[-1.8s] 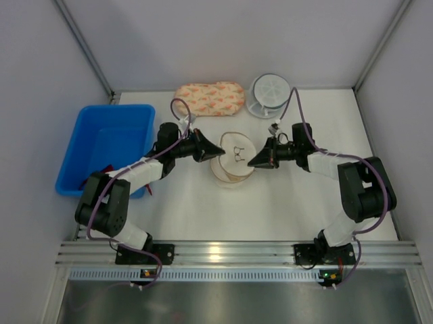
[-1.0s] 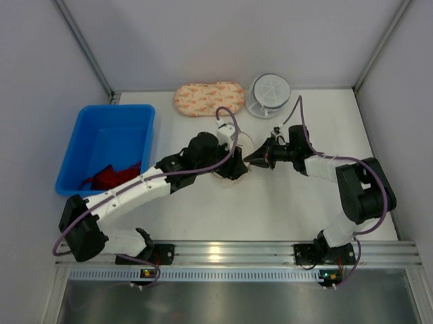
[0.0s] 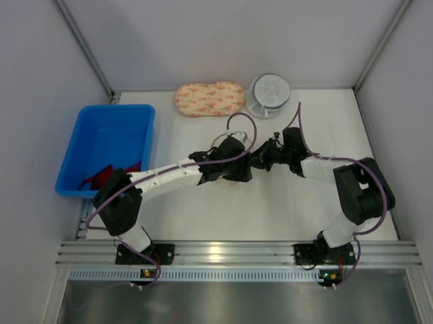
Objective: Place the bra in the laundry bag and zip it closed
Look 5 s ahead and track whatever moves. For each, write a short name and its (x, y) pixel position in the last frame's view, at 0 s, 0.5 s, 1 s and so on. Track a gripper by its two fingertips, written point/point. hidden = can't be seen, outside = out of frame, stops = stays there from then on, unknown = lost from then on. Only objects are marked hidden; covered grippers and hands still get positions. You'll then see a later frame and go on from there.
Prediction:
robot's left gripper: (239, 175)/(251, 177) (237, 172)/(245, 172) (242, 172)/(249, 172) (242, 171)/(249, 170) (239, 171)/(248, 171) (238, 168)/(243, 168) (240, 169)/(241, 169) (225, 174)/(226, 174) (224, 174)/(225, 174) (235, 172)/(235, 173) (242, 165)/(242, 165)
robot's right gripper: (241, 161)/(241, 161) (240, 160)/(241, 160) (238, 162)/(238, 163) (238, 161)/(238, 161) (238, 160)/(238, 160) (238, 159)/(238, 159) (238, 159)/(239, 159) (242, 162)/(242, 162) (243, 151)/(244, 152) (245, 150)/(254, 158) (241, 164)/(244, 166)

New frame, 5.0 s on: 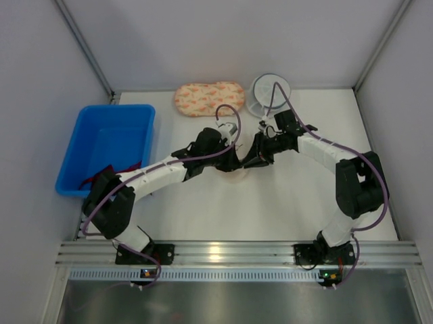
robot's left gripper: (241, 166)/(242, 166) (240, 171)/(240, 171) (231, 172)/(232, 172) (216, 170)/(216, 170) (237, 180)/(237, 180) (244, 172)/(244, 172) (237, 174)/(237, 174) (218, 178)/(218, 178) (238, 173)/(238, 174) (247, 171)/(247, 171) (232, 175)/(233, 175)
robot's right gripper: (242, 164)/(244, 166) (243, 161)/(249, 166) (247, 159)/(247, 159) (247, 151)/(247, 151) (243, 136)/(253, 139) (246, 160)/(255, 165) (248, 162)/(248, 162) (249, 150)/(250, 150) (250, 145)/(259, 148) (246, 162)/(251, 165) (252, 157)/(252, 157)

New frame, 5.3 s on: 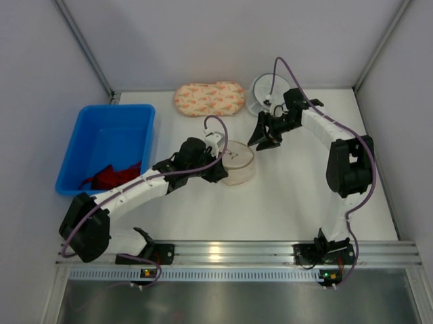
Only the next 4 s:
round beige mesh laundry bag: (235, 163) (239, 167) (240, 168) (242, 161) (252, 155) (308, 134) (312, 118) (313, 105) (313, 105)
robot's left gripper: (227, 174)/(227, 175) (241, 171)/(242, 171) (247, 180)/(247, 180) (230, 176)/(230, 176) (219, 168)/(235, 178) (212, 147)/(230, 155) (198, 147)/(217, 153) (189, 136)/(209, 142) (187, 144)/(207, 150)
robot's right gripper: (249, 145)/(256, 150) (252, 162)/(262, 171) (250, 164)/(252, 165) (258, 162)/(259, 162) (271, 157)/(272, 157) (324, 143)/(324, 143) (321, 114)/(322, 118) (317, 102)/(329, 114) (279, 155)/(296, 152)

